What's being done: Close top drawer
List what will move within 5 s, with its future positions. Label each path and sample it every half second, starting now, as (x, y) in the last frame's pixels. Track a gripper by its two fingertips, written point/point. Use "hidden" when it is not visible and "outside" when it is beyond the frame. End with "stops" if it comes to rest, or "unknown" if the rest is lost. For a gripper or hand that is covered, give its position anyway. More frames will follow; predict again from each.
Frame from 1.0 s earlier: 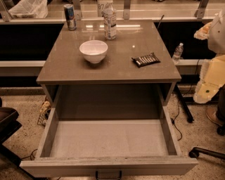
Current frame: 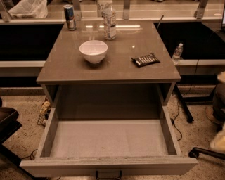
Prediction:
gray wooden drawer with black handle: (109, 129) (109, 129) (109, 129) (109, 129) (109, 129) (109, 129) (109, 129) (109, 123) (109, 117) (109, 110) (109, 103)
robot gripper with yellowish fingers: (218, 77)/(212, 146) (212, 120)/(204, 163) (194, 164)/(193, 167) (186, 173)/(185, 177) (182, 174)/(181, 177) (176, 174)/(175, 177) (166, 172)/(165, 175) (157, 161)/(157, 165) (150, 153)/(149, 156) (142, 144)/(142, 148) (137, 135)/(136, 138)

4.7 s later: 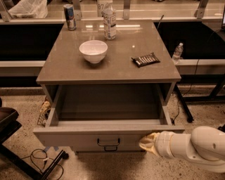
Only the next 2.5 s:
gray wooden drawer with black handle: (109, 107) (109, 101) (109, 94) (109, 89) (108, 86) (108, 85)
robot gripper with yellowish fingers: (140, 142)/(140, 145) (135, 132)/(134, 135) (130, 123)/(129, 126) (122, 114)/(122, 116) (118, 110)/(118, 112) (117, 108)/(117, 111)

